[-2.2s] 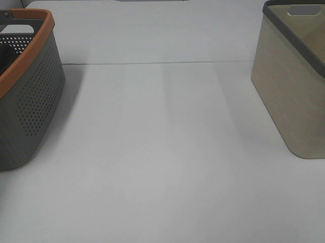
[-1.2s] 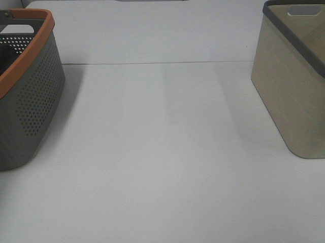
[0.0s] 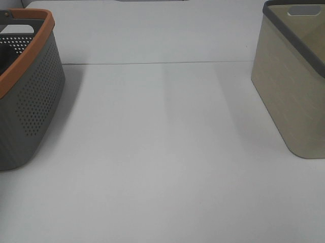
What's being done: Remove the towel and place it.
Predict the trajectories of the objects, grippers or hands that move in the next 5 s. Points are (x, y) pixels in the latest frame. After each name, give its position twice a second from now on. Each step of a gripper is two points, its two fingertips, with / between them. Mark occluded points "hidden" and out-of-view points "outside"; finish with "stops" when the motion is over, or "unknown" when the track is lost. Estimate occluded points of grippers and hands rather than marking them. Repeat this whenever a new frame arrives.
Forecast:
dark navy towel: (5, 57) (5, 57) (5, 57) (5, 57) (5, 57) (5, 57) (5, 55) (7, 44) (16, 27) (57, 24) (134, 31)
right gripper: outside outside outside outside outside outside outside outside outside (281, 134)/(294, 95) (195, 95)/(219, 63)

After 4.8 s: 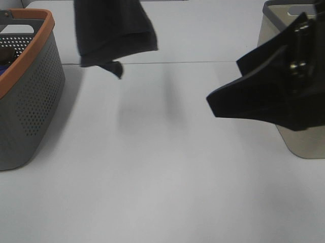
dark navy towel: (113, 29) (167, 33) (138, 35) (135, 35) (138, 36) (139, 37) (139, 36) (140, 36) (140, 36) (141, 36) (144, 37)
right gripper: (209, 105)/(239, 67) (174, 80)/(189, 57) (164, 70)/(182, 52) (161, 60)/(177, 44) (161, 57)/(176, 41) (157, 61)/(174, 42) (149, 62)/(168, 39) (148, 45)/(165, 25) (148, 40)/(165, 18) (150, 63)/(163, 43) (158, 66)/(165, 50)

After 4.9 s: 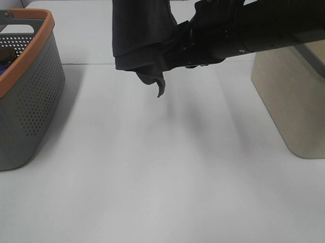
dark navy towel: (144, 36) (145, 37) (146, 39) (150, 49) (158, 65) (152, 66) (157, 46) (159, 49) (155, 75) (153, 99) (154, 117)
left gripper: outside outside outside outside outside outside outside (104, 25)/(107, 24) (89, 61)/(92, 61) (79, 105)/(84, 105) (75, 129)/(85, 131)
right gripper: (157, 65)/(165, 50) (161, 71)/(166, 54) (164, 81)/(167, 61) (172, 90)/(174, 73) (198, 58)/(199, 53) (222, 3)/(224, 0) outside (215, 32)/(218, 33) (215, 64)/(219, 65) (221, 106)/(225, 106) (222, 130)/(233, 130)

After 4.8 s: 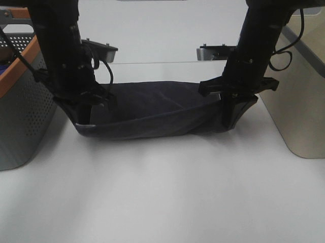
dark navy towel: (153, 110) (154, 128) (155, 145) stops
left gripper: (79, 127)/(83, 127) (68, 133)/(87, 139) (58, 139)/(91, 151) (16, 80)/(63, 94) outside outside outside outside outside outside outside
right gripper: (226, 129)/(231, 129) (216, 132)/(237, 132) (206, 136)/(243, 135) (218, 76)/(262, 76) (289, 102)/(315, 104) outside outside outside outside outside outside

